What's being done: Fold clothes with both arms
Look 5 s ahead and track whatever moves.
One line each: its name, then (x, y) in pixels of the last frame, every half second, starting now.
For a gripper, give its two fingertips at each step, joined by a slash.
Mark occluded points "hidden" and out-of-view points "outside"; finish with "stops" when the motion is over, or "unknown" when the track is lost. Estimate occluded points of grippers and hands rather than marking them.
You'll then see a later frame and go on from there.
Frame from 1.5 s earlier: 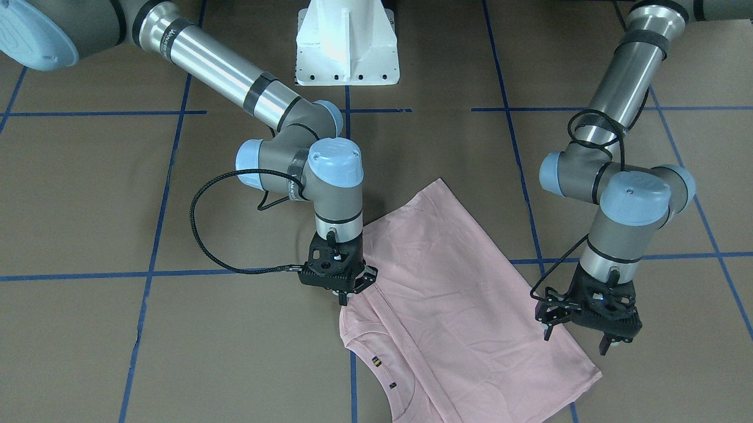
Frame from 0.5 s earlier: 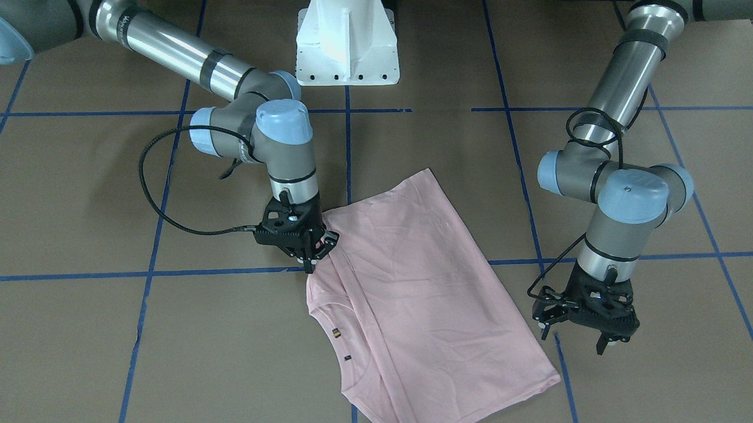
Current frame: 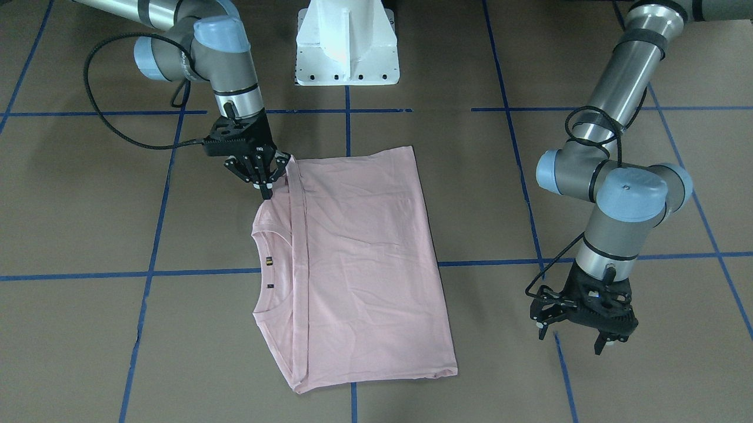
pink T-shirt: (354, 269) (349, 265) (345, 261) stops
robot's left gripper: (594, 351)/(543, 337) (592, 351)/(540, 337) (539, 313)/(492, 299) (464, 196)/(425, 183) (425, 136)/(397, 132) (415, 135)/(399, 136) (412, 138)/(396, 139) (411, 143)/(396, 145) (409, 146)/(395, 147) (402, 147)/(402, 147) (402, 148)/(401, 148)
robot's right gripper: (271, 200)/(270, 200) (267, 181)/(257, 181) (277, 164)/(240, 168) (272, 146)/(231, 153) (270, 147)/(229, 154) (271, 148)/(229, 154) (271, 148)/(229, 154) (270, 149)/(229, 155) (270, 149)/(229, 155) (270, 151)/(229, 156) (283, 165)/(249, 162)

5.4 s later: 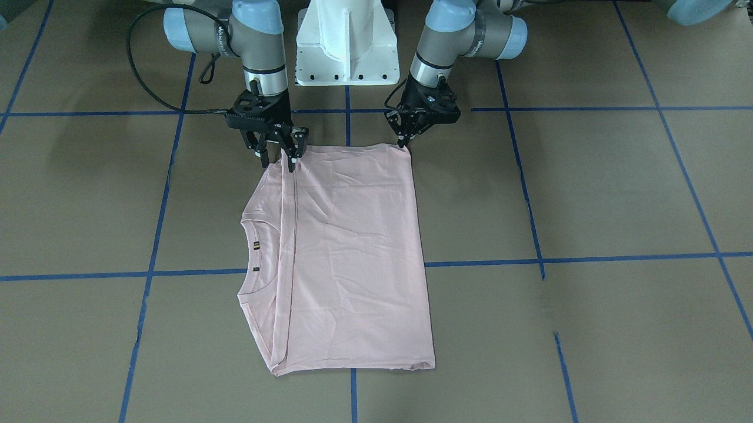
robot's right gripper: (293, 170)/(266, 165) (292, 166)/(270, 162) (290, 165)/(274, 162) (290, 166)/(274, 163) (290, 167)/(274, 164) (289, 168)/(273, 165) (284, 168)/(277, 167) (282, 167)/(282, 167) (285, 165)/(285, 165) (287, 167)/(278, 166) (297, 166)/(268, 161)

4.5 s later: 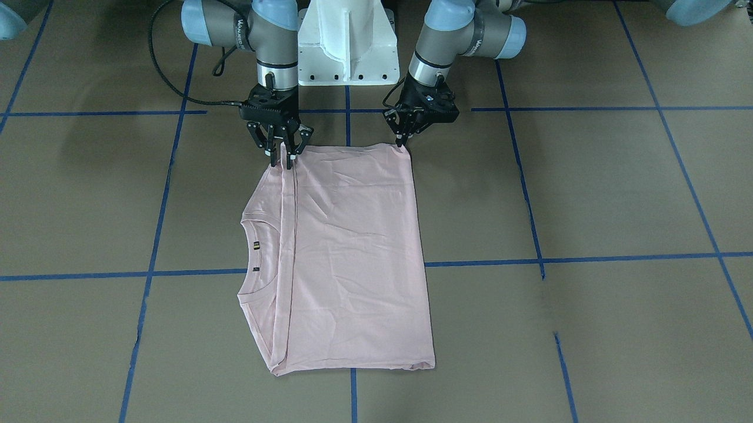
pink T-shirt: (341, 258) (341, 258) (341, 258) (340, 249) (339, 231) (337, 212) (335, 200) (332, 194) (329, 193) (327, 200) (326, 207)
robot's left gripper: (399, 146)/(398, 146) (399, 147)/(399, 147) (399, 147)/(399, 147) (399, 147)/(399, 147) (399, 146)/(398, 146) (394, 124)/(393, 124) (402, 52)/(402, 52) (397, 79)/(397, 79) (395, 149)/(395, 149) (395, 188)/(394, 188) (398, 205)/(398, 205)
robot's right gripper: (288, 168)/(277, 166) (298, 165)/(267, 161) (295, 169)/(268, 164) (292, 170)/(273, 167) (284, 169)/(281, 169) (285, 153)/(282, 153) (266, 82)/(264, 82) (274, 105)/(271, 104) (276, 161)/(274, 160) (277, 214)/(275, 213) (284, 226)/(272, 223)

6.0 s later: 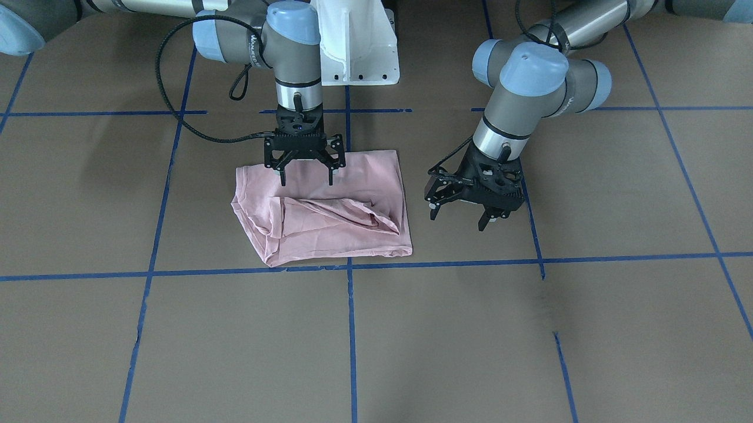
robot's left gripper: (478, 229)/(434, 218) (479, 229)/(436, 218) (479, 229)/(436, 218) (477, 227)/(433, 217) (477, 226)/(433, 217) (476, 227)/(433, 217) (476, 228)/(432, 218) (478, 227)/(434, 216) (579, 237)/(529, 220) outside/(721, 209) outside
robot's right gripper: (329, 183)/(286, 184) (324, 190)/(283, 192) (312, 224)/(270, 224) (314, 270)/(267, 269) (326, 221)/(279, 222) (314, 189)/(271, 188) (306, 193)/(264, 191) (297, 200)/(250, 202) (187, 224)/(128, 234) outside outside

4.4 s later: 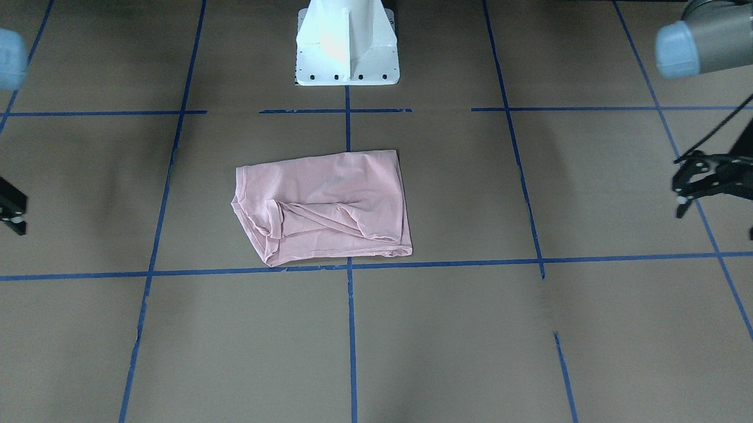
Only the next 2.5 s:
robot's left gripper: (748, 236)/(681, 215) outside outside outside stops
robot's right gripper: (24, 230)/outside outside outside outside outside outside

